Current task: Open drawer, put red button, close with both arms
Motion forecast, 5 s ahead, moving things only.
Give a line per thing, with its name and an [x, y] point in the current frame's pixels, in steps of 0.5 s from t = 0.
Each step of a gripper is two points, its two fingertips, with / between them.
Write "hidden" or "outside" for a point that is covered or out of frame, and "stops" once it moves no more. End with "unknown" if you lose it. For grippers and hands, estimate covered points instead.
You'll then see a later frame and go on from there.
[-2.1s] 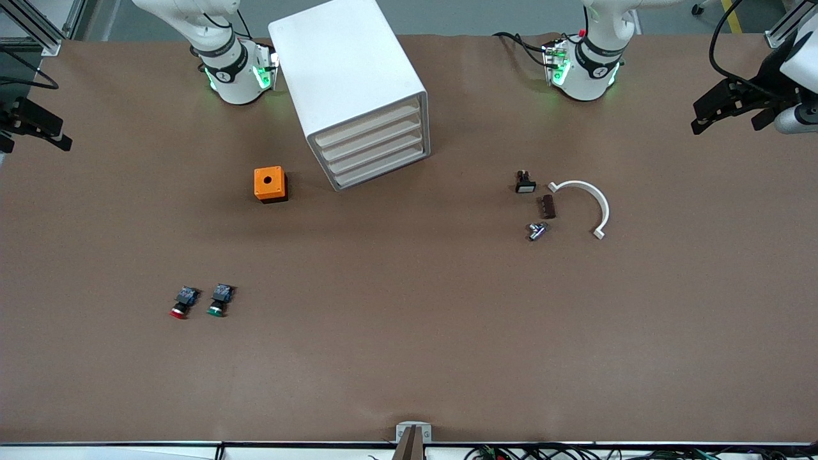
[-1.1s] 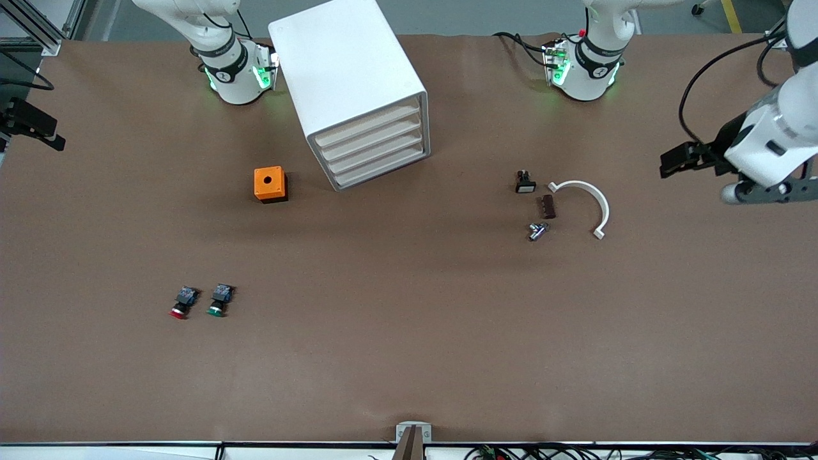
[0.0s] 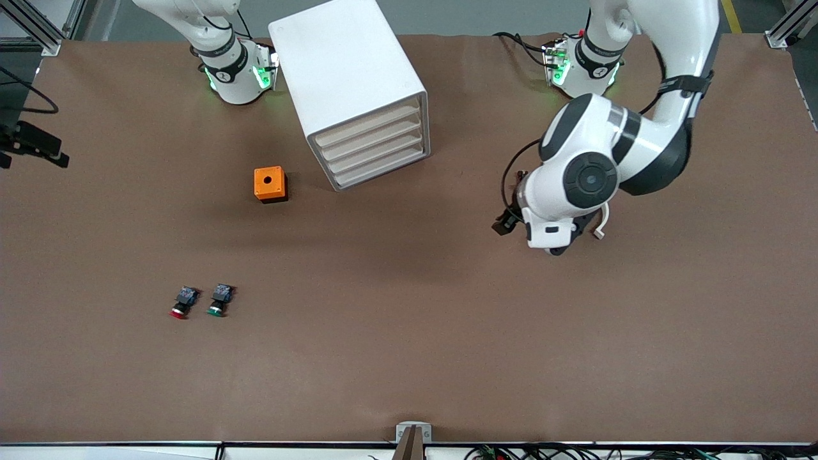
red push button: [184, 303] [184, 303] [184, 303] [184, 303] [184, 303] [184, 303] [184, 303] [184, 303] [184, 302] [201, 286] [255, 247]
white cabinet drawer: [351, 92] [351, 92] [351, 92] [351, 92] [351, 92] [351, 92] [352, 93] [363, 115] [386, 160] [387, 170] [387, 170]
robot's left gripper: [500, 220]/[526, 189] [456, 202]/[464, 165] [428, 183]/[424, 147] [408, 171]/[401, 145] [391, 152]/[385, 135] [386, 146]/[380, 131] [381, 138]/[380, 134] [388, 155]/[387, 151] [420, 203]/[419, 199] [427, 225]/[423, 200] [453, 252]/[452, 216]
robot's right gripper: [12, 164]/[66, 163] [52, 219]/[99, 219] [96, 248]/[137, 254] [127, 266]/[162, 275] [148, 279]/[178, 290] [161, 283]/[190, 296] [172, 282]/[200, 296] [175, 284]/[200, 296] [182, 289]/[195, 294] [187, 275]/[200, 281] [240, 220]/[254, 231]

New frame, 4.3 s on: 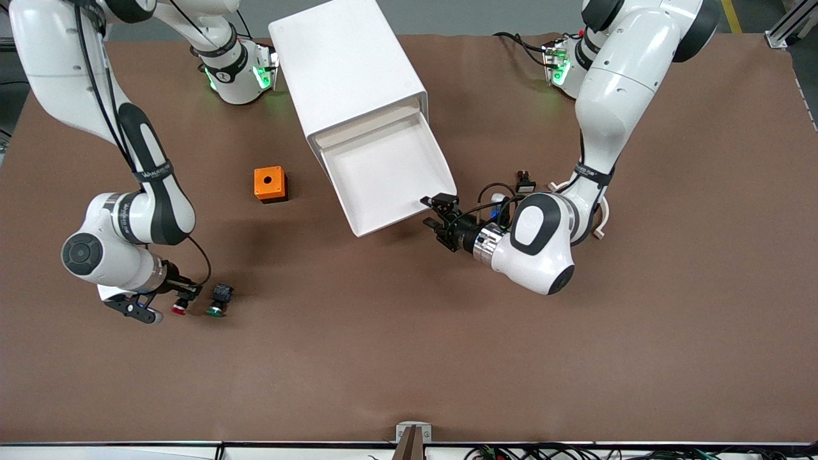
red push button: [184, 299] [238, 259] [292, 220] [342, 186] [370, 180] [391, 178] [399, 179] [402, 181] [404, 184] [402, 180] [391, 158]
white cabinet drawer: [387, 170] [387, 170] [387, 170] [387, 170] [387, 170] [387, 170] [387, 170] [387, 170] [387, 170] [385, 166] [374, 144]
robot's left gripper: [425, 218]/[422, 201] [447, 246]/[444, 212] [475, 265]/[476, 223] [485, 261]/[501, 222] [481, 253]/[509, 223] [465, 255]/[498, 232] [456, 254]/[490, 237] [440, 242]/[474, 229] [425, 234]/[458, 221] [410, 220]/[443, 209] [394, 199]/[427, 189]
robot's right gripper: [184, 284]/[197, 289] [214, 238]/[229, 247] [300, 190]/[313, 203] [355, 166]/[366, 179] [384, 161]/[394, 174] [405, 165]/[413, 178] [412, 163]/[420, 176] [413, 166]/[420, 178] [412, 167]/[423, 184] [389, 153]/[422, 172] [350, 149]/[391, 163]

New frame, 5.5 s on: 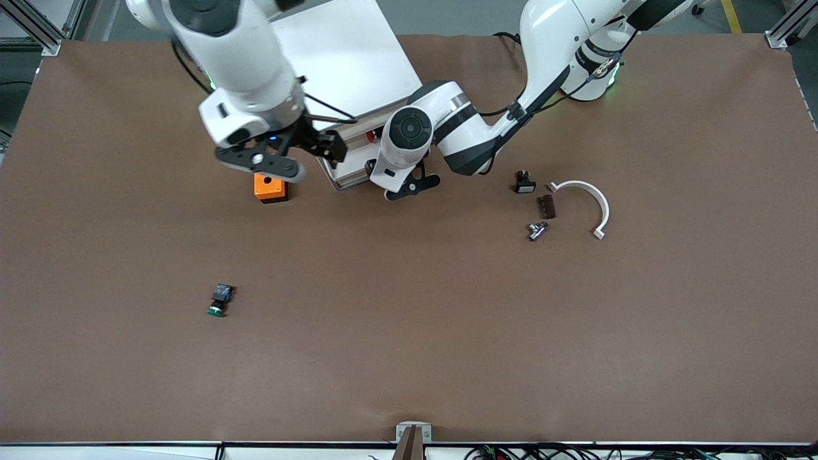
white cabinet drawer: [360, 114] [351, 92] stops
robot's left gripper: [377, 169]/[409, 158] [370, 153]/[401, 141] [374, 172]/[405, 156] [459, 241]/[487, 215] [552, 247]/[581, 216] [636, 216]/[675, 189] [713, 180]/[766, 161] [719, 162]/[773, 151] [675, 155]/[729, 150] stops
robot's right gripper: [286, 153]/[332, 163] [184, 178]/[231, 184] [110, 193]/[160, 196] [51, 198]/[101, 200] [38, 197]/[91, 199] [36, 195]/[89, 197] [17, 179]/[71, 182] [12, 167]/[63, 171] [18, 157]/[70, 158] [30, 154]/[81, 155] [36, 146]/[86, 146]

